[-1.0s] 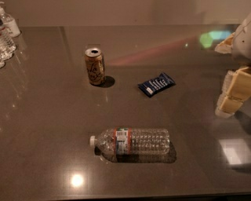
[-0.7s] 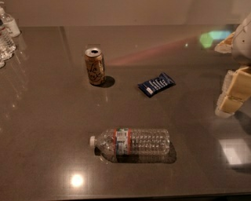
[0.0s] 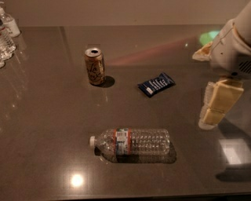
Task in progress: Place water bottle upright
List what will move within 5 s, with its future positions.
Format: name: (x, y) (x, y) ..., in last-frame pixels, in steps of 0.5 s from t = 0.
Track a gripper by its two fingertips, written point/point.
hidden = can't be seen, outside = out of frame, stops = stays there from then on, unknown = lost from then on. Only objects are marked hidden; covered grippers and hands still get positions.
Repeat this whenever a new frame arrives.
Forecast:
clear plastic water bottle: (131, 142) (131, 142) (131, 142) (131, 142) (131, 142) (131, 142) (132, 138) (135, 133) (137, 128) (144, 109) (149, 94)
robot gripper with yellow fingers: (205, 126)/(194, 57) (181, 139)/(167, 69) (160, 152)/(144, 82) (144, 162)/(133, 96) (134, 170)/(125, 109) (130, 175)/(124, 116) (128, 168)/(124, 118) (128, 154)/(126, 117) (128, 141)/(127, 117) (131, 120)/(134, 92) (136, 104)/(141, 75)

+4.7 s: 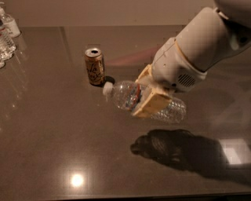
clear plastic water bottle: (146, 102) (150, 90) (154, 82) (159, 81) (165, 84) (170, 89) (171, 91) (171, 94) (172, 98) stops
robot gripper with yellow fingers: (133, 112)/(137, 84) (138, 100)/(144, 71) (142, 93)/(150, 64) (148, 91)/(158, 65) (154, 93)/(164, 68) (158, 96)/(167, 73) (159, 97)/(169, 77) (160, 99)/(170, 79) (161, 100)/(170, 82) (161, 104)/(171, 82) (162, 113)/(175, 80)

